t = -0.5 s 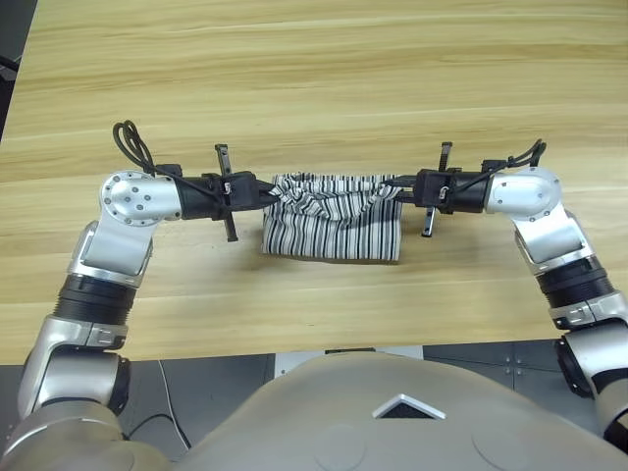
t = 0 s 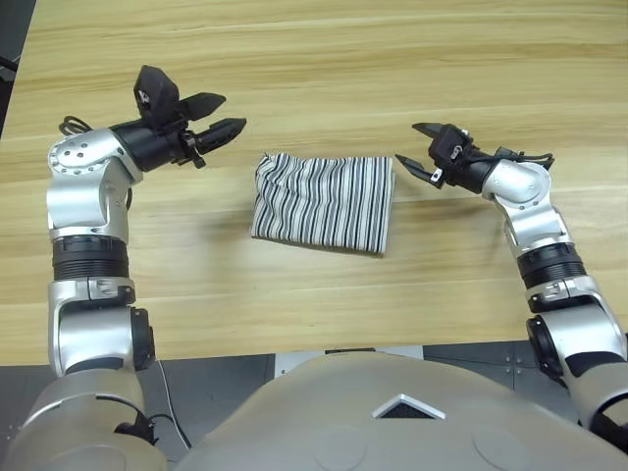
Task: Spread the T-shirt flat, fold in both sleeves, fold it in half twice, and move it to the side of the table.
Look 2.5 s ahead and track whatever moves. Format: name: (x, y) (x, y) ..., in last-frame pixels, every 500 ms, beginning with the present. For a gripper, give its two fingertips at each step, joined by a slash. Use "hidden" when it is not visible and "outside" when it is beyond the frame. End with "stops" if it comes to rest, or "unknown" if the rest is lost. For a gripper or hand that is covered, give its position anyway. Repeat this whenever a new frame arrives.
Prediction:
black and white striped T-shirt: (323, 203) (323, 203) (430, 184) (554, 170) (570, 174) (570, 174)
left gripper: (226, 98)/(246, 120) (197, 59)/(231, 87) (167, 46)/(210, 67) (154, 58)/(201, 65) (162, 68)/(209, 71) (189, 85)/(232, 82)
right gripper: (411, 126)/(394, 154) (345, 149)/(333, 183) (421, 150)/(407, 177) (548, 123)/(510, 131) (485, 118)/(435, 126) (461, 122)/(427, 131)

